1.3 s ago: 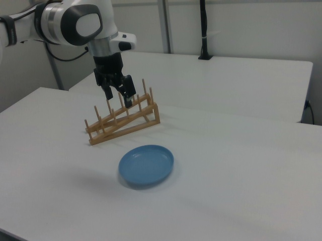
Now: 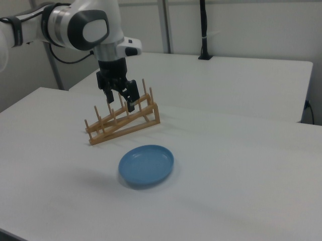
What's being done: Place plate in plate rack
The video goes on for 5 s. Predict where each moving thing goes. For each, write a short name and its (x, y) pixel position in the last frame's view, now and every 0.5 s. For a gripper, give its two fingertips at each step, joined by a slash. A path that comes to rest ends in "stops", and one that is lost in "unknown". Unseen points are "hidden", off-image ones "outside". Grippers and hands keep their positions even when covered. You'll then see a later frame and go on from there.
blue plate: (146, 165) (146, 165) (146, 165) (146, 165) (146, 165) (147, 164) (147, 163) (150, 160) (152, 124) (144, 102) (137, 81)
gripper: (132, 111)/(113, 103) (150, 134)/(130, 126) (166, 158)/(146, 149) (175, 166)/(155, 158) (180, 170)/(162, 164) (175, 171)/(168, 168) (172, 168)/(171, 168) (177, 163)/(175, 163) (179, 117)/(178, 117) (165, 69)/(164, 69) (146, 53)/(145, 54)

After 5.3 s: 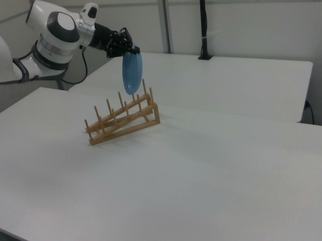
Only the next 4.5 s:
blue plate: (132, 69) (128, 73) (129, 80) (131, 88) (133, 94) stops
gripper: (139, 51)/(138, 51) (132, 53)/(131, 54) (132, 61)/(132, 61) (130, 63)/(129, 64) (133, 67)/(128, 76) (121, 65)/(110, 74) (114, 68)/(102, 65) (107, 87)/(97, 78) (114, 99)/(98, 92) (118, 103)/(101, 96)

